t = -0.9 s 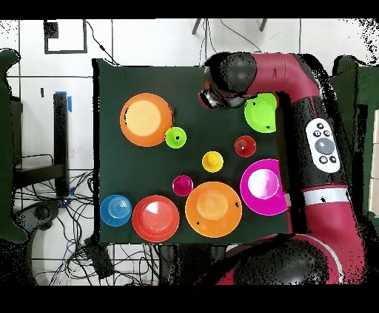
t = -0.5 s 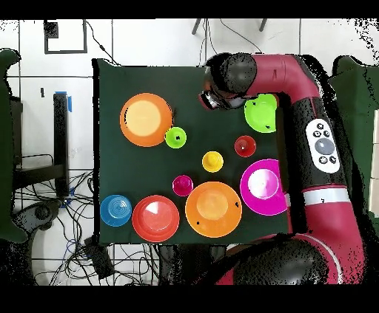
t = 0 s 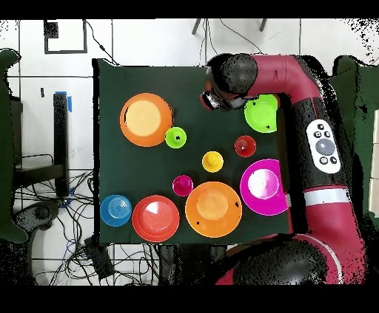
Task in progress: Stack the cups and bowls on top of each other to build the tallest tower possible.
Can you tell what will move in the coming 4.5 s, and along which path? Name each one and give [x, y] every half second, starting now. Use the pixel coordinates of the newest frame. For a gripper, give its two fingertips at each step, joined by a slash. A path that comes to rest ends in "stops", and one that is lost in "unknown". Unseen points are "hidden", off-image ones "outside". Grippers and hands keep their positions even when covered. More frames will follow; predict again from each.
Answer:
gripper: [212, 104]/[222, 97] [213, 103]/[223, 96] [212, 99]/[223, 91] [204, 98]/[217, 90] [197, 107]/[214, 102] [202, 120]/[220, 120] [208, 120]/[226, 122] [218, 119]/[236, 120] [219, 127]/[237, 129] [213, 133]/[230, 135]

